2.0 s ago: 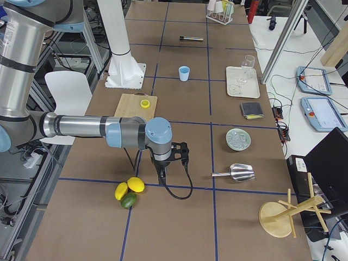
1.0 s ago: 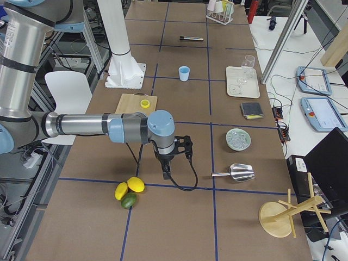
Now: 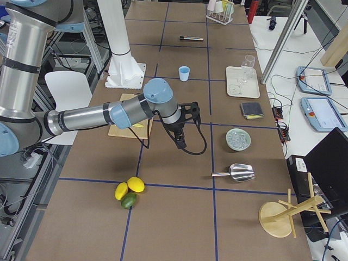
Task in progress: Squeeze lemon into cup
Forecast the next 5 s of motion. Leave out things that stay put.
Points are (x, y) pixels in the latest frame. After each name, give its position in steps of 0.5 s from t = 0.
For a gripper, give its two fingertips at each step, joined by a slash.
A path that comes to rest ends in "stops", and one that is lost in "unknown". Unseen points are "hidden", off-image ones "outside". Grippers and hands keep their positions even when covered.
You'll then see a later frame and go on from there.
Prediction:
robot's right gripper: (182, 124)/(185, 142) (178, 106)/(182, 120) (168, 92)/(169, 105) (156, 91)/(155, 102) (149, 96)/(147, 106) (148, 98)/(147, 108) (147, 99)/(146, 108) stops

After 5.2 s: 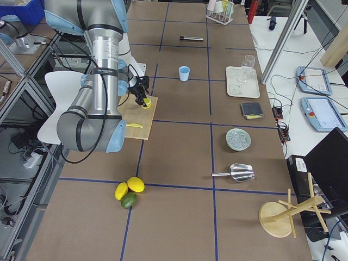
yellow lemon slice: (147, 102) (151, 89) (160, 76) (177, 63) (186, 60) (188, 61) (187, 62) hidden hidden hidden hidden
robot's right gripper: (146, 100)/(146, 106) (149, 90)/(148, 96) (157, 73)/(156, 78) (175, 61)/(174, 67) (186, 61)/(186, 64) (186, 63)/(185, 66) (185, 63)/(185, 67) (185, 59)/(184, 67) (188, 60)/(188, 68) (203, 75)/(208, 84) (205, 105)/(210, 117)

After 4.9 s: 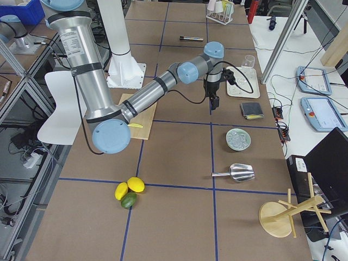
metal muddler with black tip: (191, 39) (191, 39) (191, 39) (191, 39) (191, 39) (191, 39) (191, 39) (191, 39) (194, 36) (197, 33) (199, 33)
robot's left gripper: outside (206, 0)/(201, 4) (204, 16)/(202, 20) (203, 28)/(202, 32) (201, 33)/(200, 37) (199, 35)/(198, 39) (198, 37)/(197, 41) (197, 38)/(196, 42) (197, 40)/(197, 41) (202, 37)/(201, 38) (208, 28)/(205, 29)
robot's right gripper: (207, 98)/(213, 109) (196, 129)/(201, 144) (187, 144)/(192, 161) (183, 148)/(188, 166) (180, 151)/(185, 168) (179, 152)/(184, 170) (179, 153)/(184, 170) (179, 153)/(183, 171) (179, 153)/(183, 171) (178, 154)/(183, 171) (176, 156)/(180, 174)

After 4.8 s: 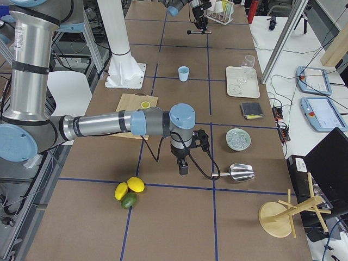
metal muddler with black tip: (199, 32) (198, 35) (198, 37) (193, 47) (191, 53) (188, 59) (186, 65) (192, 60) (200, 53) (205, 45) (204, 35)
robot's left gripper: (206, 33)/(203, 34) (207, 29)/(204, 30) (203, 33)/(199, 33) (198, 43)/(194, 44) (196, 51)/(192, 52) (193, 59)/(190, 60) (190, 60)/(187, 61) (193, 49)/(190, 50) (204, 45)/(201, 46) (214, 44)/(212, 46) (214, 30)/(212, 32)
robot's right gripper: (177, 155)/(182, 172) (174, 161)/(178, 179) (169, 171)/(172, 192) (168, 175)/(170, 196) stops

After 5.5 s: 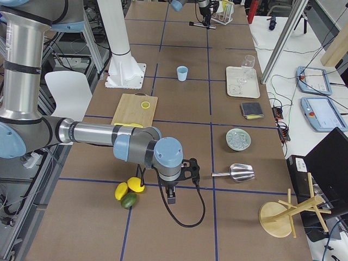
metal muddler with black tip: (202, 26) (198, 28) (196, 33) (194, 37) (193, 39) stops
robot's left gripper: (207, 27)/(206, 29) (204, 29)/(203, 31) (203, 33)/(203, 35) (200, 38)/(200, 40) (197, 41)/(197, 43) (197, 38)/(197, 44) (203, 27)/(201, 33) outside/(205, 6) outside outside outside

